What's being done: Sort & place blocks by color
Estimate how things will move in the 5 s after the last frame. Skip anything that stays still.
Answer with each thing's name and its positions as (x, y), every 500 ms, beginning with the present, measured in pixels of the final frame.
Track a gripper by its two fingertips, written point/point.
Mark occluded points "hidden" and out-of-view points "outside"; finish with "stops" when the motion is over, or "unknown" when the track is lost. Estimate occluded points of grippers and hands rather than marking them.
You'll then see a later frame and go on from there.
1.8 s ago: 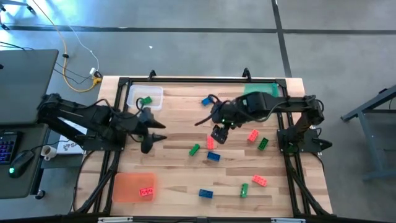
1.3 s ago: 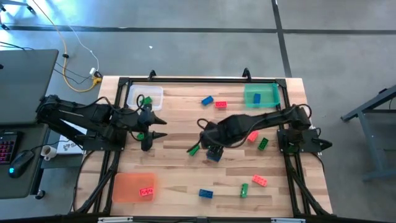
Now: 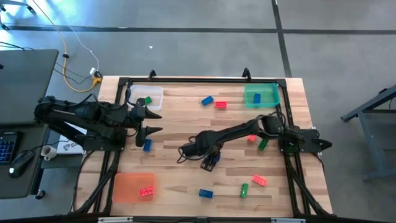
blue block: (213, 157) (213, 157) hidden hidden hidden hidden hidden hidden hidden hidden (268, 94)
robot's left gripper: (162, 118)/(163, 128) (162, 118)/(163, 128) (162, 117)/(163, 127) (161, 112)/(163, 123) (160, 101)/(164, 110) (156, 89)/(162, 96) (152, 83)/(159, 89) (150, 80)/(158, 87) (150, 84)/(157, 90) (150, 89)/(157, 95) (149, 97)/(155, 103)
robot's right gripper: (214, 161)/(219, 150) (214, 164)/(218, 155) (220, 161)/(221, 157) (218, 141)/(221, 138) (226, 107)/(229, 104) (238, 84)/(241, 81) (252, 88)/(255, 85) (258, 97)/(262, 94) (265, 99)/(268, 97) (265, 99)/(270, 96) (264, 98)/(270, 95)

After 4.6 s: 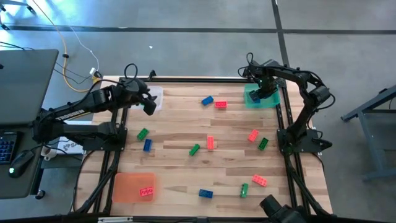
green block: (143, 134) (143, 134) (143, 134) (143, 134) (143, 134) (143, 134) (143, 134) (143, 134) (143, 134) (142, 133) (150, 124)
robot's left gripper: (150, 91)/(157, 97) (149, 97)/(155, 103) (147, 98)/(154, 104) (142, 103)/(150, 108) (139, 116)/(147, 121) (138, 123)/(147, 128) (138, 126)/(147, 132) (138, 129)/(147, 135) (140, 131)/(148, 136) (142, 131)/(145, 133) (148, 125)/(151, 127)
robot's right gripper: (264, 99)/(270, 96) (264, 96)/(270, 93) (259, 86)/(265, 83) (254, 73)/(260, 70) (252, 71)/(259, 67) (251, 72)/(257, 68) stops

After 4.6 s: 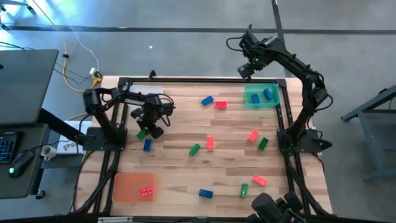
green block: (142, 133) (152, 122) (149, 98) (146, 95) (147, 94) (148, 95) (148, 95) hidden hidden hidden hidden
robot's left gripper: (143, 130)/(145, 133) (152, 121)/(155, 123) (150, 92)/(153, 94) (145, 92)/(148, 94) (146, 90)/(149, 93) (145, 90)/(150, 94) (148, 90)/(154, 94) (159, 98)/(163, 103) (156, 109)/(161, 114) (156, 115)/(160, 120) (157, 116)/(161, 122)
robot's right gripper: (250, 72)/(257, 68) (248, 73)/(255, 69) (240, 79)/(247, 75) (229, 91)/(235, 87) (219, 107)/(226, 103) (212, 129)/(218, 124) (213, 151)/(219, 145) (211, 165)/(217, 159) (214, 179)/(218, 169) (208, 191)/(210, 179) (209, 200)/(209, 188)

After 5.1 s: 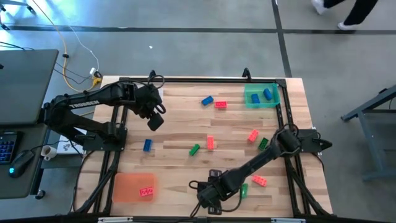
robot's left gripper: (156, 116)/(161, 122) (156, 116)/(161, 121) (156, 114)/(161, 120) (156, 111)/(160, 118) (157, 102)/(161, 110) (160, 97)/(163, 105) (162, 94)/(165, 102) (170, 88)/(174, 96) (167, 77)/(173, 84) stops
robot's right gripper: (209, 201)/(209, 188) (208, 200)/(209, 188) (208, 197)/(209, 193) (208, 184)/(210, 180) (210, 156)/(213, 153) (224, 127)/(227, 124) (242, 106)/(246, 104) (258, 98)/(262, 97) (257, 97)/(261, 96) (262, 98)/(267, 97) (258, 93)/(267, 91)

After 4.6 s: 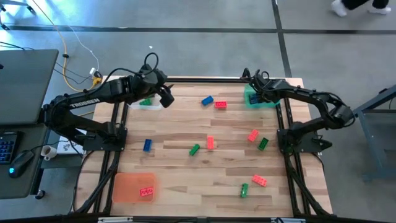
robot's right gripper: (262, 98)/(268, 97) (254, 90)/(263, 88) (241, 86)/(248, 80) (248, 109)/(251, 101) (255, 124)/(251, 114) (259, 131)/(253, 123) (258, 136)/(252, 128) (256, 139)/(250, 131) (257, 140)/(252, 133) (254, 137)/(252, 134) (235, 125)/(235, 121)

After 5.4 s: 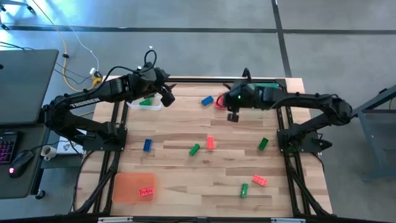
red block: (222, 100) (214, 84) (209, 83) (206, 82) (204, 82) (203, 82) (202, 82) (202, 82) (198, 86) (181, 95) (166, 114)
robot's left gripper: (170, 76)/(176, 84) (173, 67)/(182, 77) (187, 74)/(191, 86) (196, 76)/(198, 89) (203, 77)/(204, 90) (203, 73)/(205, 87) (204, 76)/(204, 84) (204, 79)/(204, 85) (199, 83)/(200, 88) (183, 91)/(183, 96) (164, 117)/(164, 121)
robot's right gripper: (223, 104)/(224, 100) (213, 88)/(214, 83) (209, 86)/(209, 80) (203, 90)/(203, 84) (202, 89)/(202, 83) (201, 88)/(202, 82) (201, 89)/(201, 83) (200, 90)/(201, 82) (201, 93)/(201, 82) stops

